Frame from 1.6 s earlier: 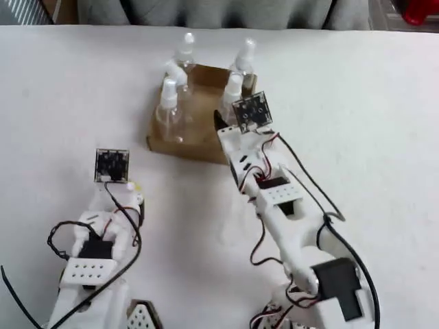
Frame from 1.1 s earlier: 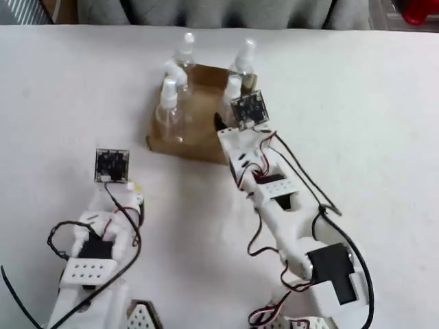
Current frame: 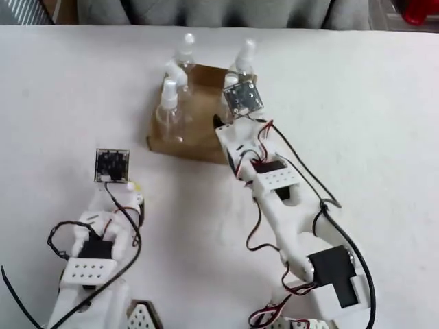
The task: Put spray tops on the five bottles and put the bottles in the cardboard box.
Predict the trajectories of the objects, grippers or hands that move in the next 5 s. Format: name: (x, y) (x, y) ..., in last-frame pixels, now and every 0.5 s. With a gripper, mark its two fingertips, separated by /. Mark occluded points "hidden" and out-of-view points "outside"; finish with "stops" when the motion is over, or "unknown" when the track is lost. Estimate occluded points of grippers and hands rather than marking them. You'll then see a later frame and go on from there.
clear spray bottle: (230, 105) (232, 105) (233, 106) (220, 109) (204, 113) (199, 116) stops
right gripper: (215, 114)/(246, 107) (217, 114)/(247, 107) (217, 114)/(248, 108) (214, 123)/(245, 114) (209, 134)/(241, 121) (208, 136)/(235, 120) (208, 134)/(230, 117) (205, 136)/(219, 112) (202, 135)/(212, 109) (198, 133)/(207, 107) (196, 132)/(205, 106)

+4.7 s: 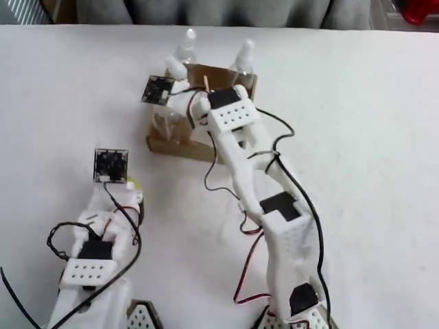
clear spray bottle: (197, 118) (197, 118) (196, 117) (196, 116) (196, 115) (196, 114) (196, 114) (198, 110) (198, 108) (200, 102) (208, 98)
right gripper: (196, 132)/(205, 106) (195, 132)/(205, 106) (193, 132)/(205, 106) (193, 131)/(206, 106) (193, 130)/(207, 105) (193, 129)/(208, 105) (194, 128)/(208, 104) (194, 124)/(209, 101) (194, 121)/(210, 98) (196, 116)/(212, 92) (202, 113)/(220, 87)

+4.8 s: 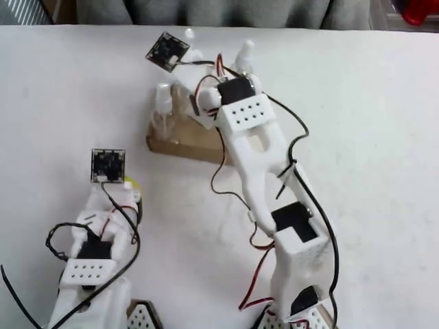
clear spray bottle: (202, 98) (216, 97) (232, 101) (258, 126) (285, 151) (320, 155) (350, 150) (360, 134) (378, 103) (386, 104) (386, 111)
left gripper: (123, 177)/(127, 177) (123, 177)/(127, 177) (123, 177)/(127, 177) (123, 179)/(128, 179) (124, 181)/(128, 181) (124, 185)/(128, 185) stops
right gripper: (198, 112)/(214, 87) (209, 113)/(228, 86) (223, 119)/(247, 92) (249, 147)/(280, 125) (274, 174)/(313, 158) (303, 168)/(341, 165) (329, 151)/(366, 158) (340, 131)/(379, 140) (357, 105)/(394, 115) (367, 103)/(400, 114) (369, 105)/(397, 120)

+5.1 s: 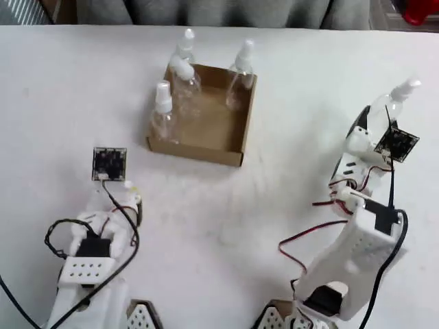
clear spray bottle: (386, 112) (385, 115) (385, 118) (384, 121) (384, 121) (384, 121) (386, 120) (388, 120) (389, 119) (385, 118) (379, 113)
right gripper: (369, 106)/(396, 121) (367, 111)/(399, 127) (365, 116)/(402, 133) (363, 121)/(405, 139) (363, 121)/(404, 140) (363, 121)/(403, 141) (368, 117)/(408, 137) (377, 109)/(416, 130) (378, 106)/(417, 127) (374, 104)/(406, 119) (368, 99)/(396, 109)

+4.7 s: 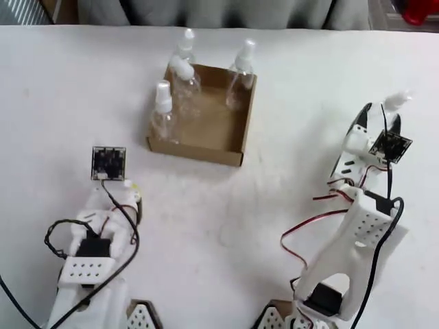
clear spray bottle: (382, 117) (376, 111) (355, 96) (299, 82) (241, 76) (223, 74) (221, 81) (223, 86) (228, 89) (235, 91) (241, 93)
left gripper: (124, 182)/(128, 182) (124, 182)/(128, 182) (124, 182)/(128, 182) (125, 183)/(129, 183) (125, 182)/(130, 182) (131, 175)/(135, 175) (142, 168)/(146, 168) (135, 167)/(138, 167) (127, 165)/(130, 165) stops
right gripper: (371, 103)/(399, 114) (365, 96)/(395, 106) (340, 84)/(371, 91) (279, 73)/(315, 73) (219, 74)/(256, 67) (199, 75)/(236, 67) (198, 81)/(234, 73) (203, 86)/(237, 80) (209, 88)/(242, 82) (217, 89)/(249, 85) (223, 91)/(254, 88)

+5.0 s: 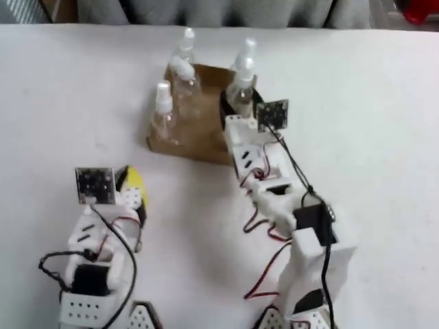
right gripper: (223, 91)/(254, 88) (223, 94)/(252, 93) (223, 94)/(253, 92) (224, 94)/(253, 90) (224, 94)/(254, 90) (223, 95)/(260, 90) (224, 95)/(264, 89) (226, 93)/(266, 88) (226, 90)/(266, 83) (226, 87)/(267, 79) (228, 83)/(270, 76)

